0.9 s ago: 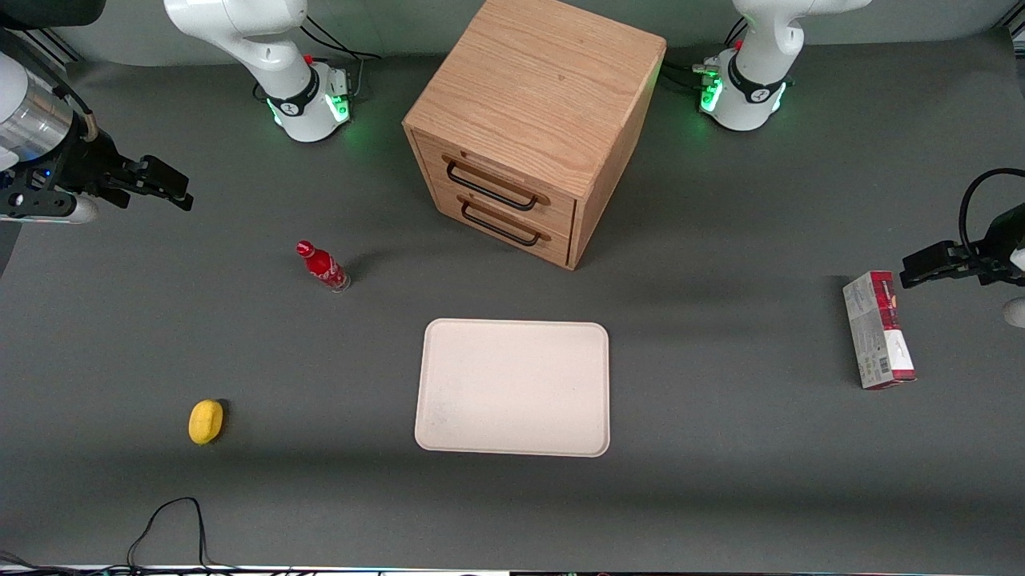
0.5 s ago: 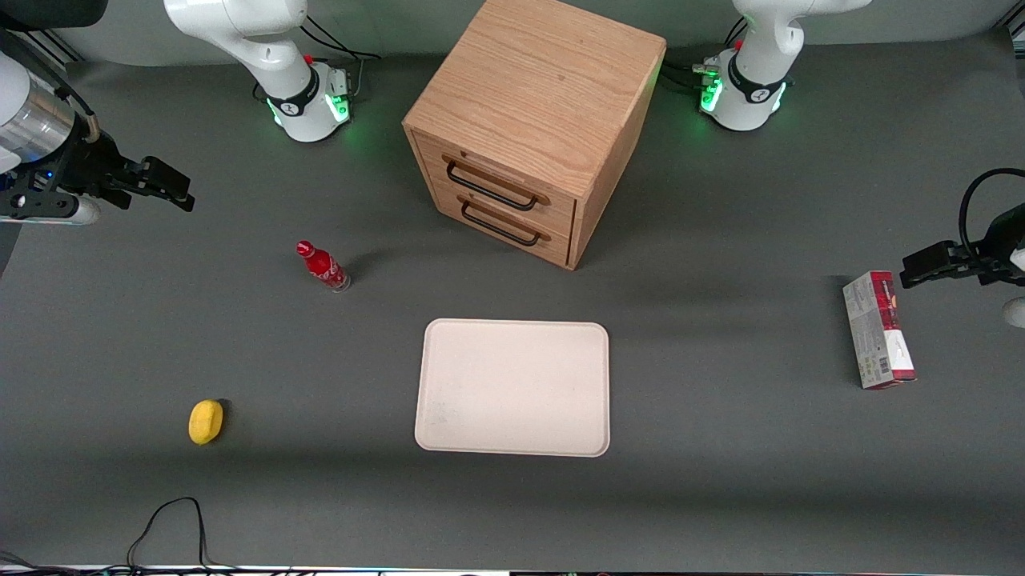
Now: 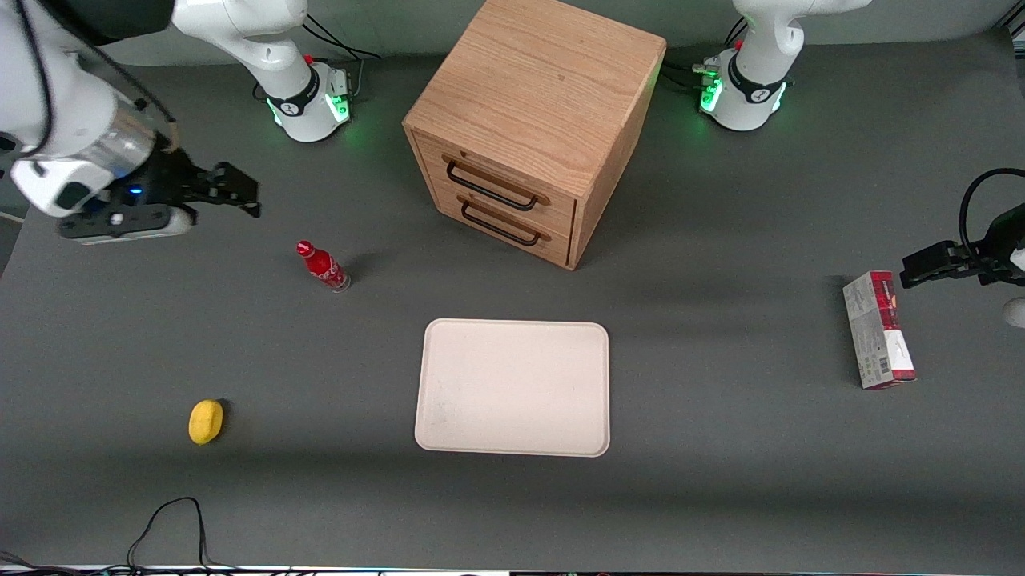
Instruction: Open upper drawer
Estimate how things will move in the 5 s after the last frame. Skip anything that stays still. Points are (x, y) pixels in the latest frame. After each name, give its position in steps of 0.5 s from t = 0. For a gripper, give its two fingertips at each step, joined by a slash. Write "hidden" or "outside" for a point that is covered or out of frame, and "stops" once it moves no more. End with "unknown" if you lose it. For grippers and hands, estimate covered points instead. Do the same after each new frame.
wooden drawer with black handle: (527, 118) (527, 118) (527, 118) (527, 118) (527, 118) (527, 118) (504, 161) (481, 203) (464, 234) (460, 241) (458, 245)
gripper: (198, 219)/(257, 212) (327, 238)/(381, 206) (421, 213)/(449, 161) (447, 221)/(469, 173) (465, 227)/(485, 181) (468, 237)/(489, 192) (456, 271)/(478, 226) (418, 328)/(446, 284) (389, 359)/(418, 314) (368, 383)/(401, 336) (288, 403)/(335, 354)

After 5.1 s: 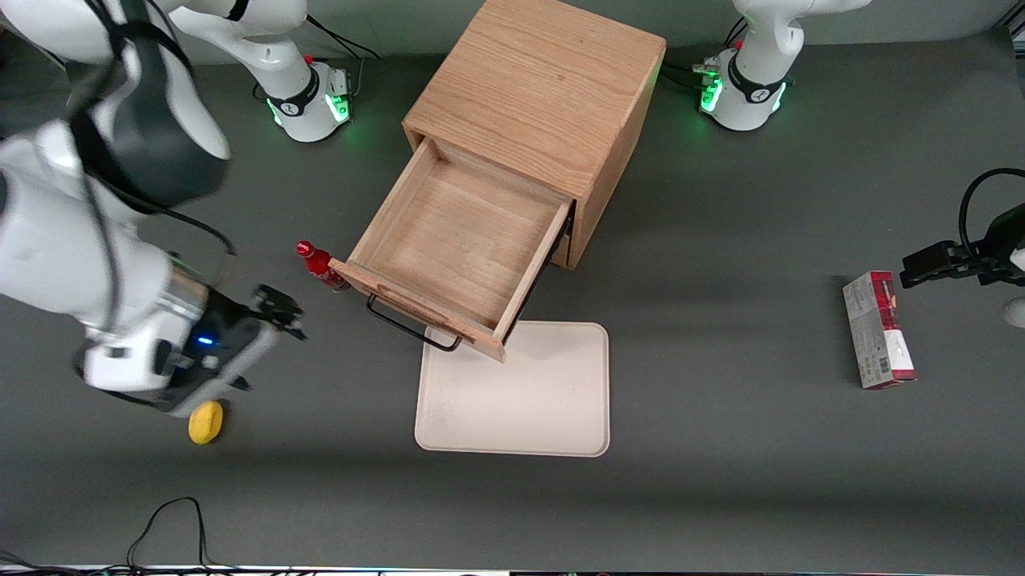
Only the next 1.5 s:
gripper: (247, 382)/(299, 337) (129, 271)/(194, 255) (137, 199)/(197, 197) (122, 198)/(181, 198)

